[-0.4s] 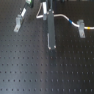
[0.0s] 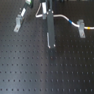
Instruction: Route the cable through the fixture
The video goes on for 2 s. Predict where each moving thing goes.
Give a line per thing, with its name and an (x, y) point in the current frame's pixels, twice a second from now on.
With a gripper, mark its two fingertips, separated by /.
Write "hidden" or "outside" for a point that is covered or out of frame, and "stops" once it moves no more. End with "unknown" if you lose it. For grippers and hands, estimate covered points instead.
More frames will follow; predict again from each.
white cable with colored tape bands: (63, 16) (63, 17) (65, 18) (65, 19) (66, 19)
robot gripper: (44, 19)/(44, 16) (41, 10)/(41, 8) (43, 13)/(43, 10) (45, 15)/(45, 12) (45, 17)/(45, 14)

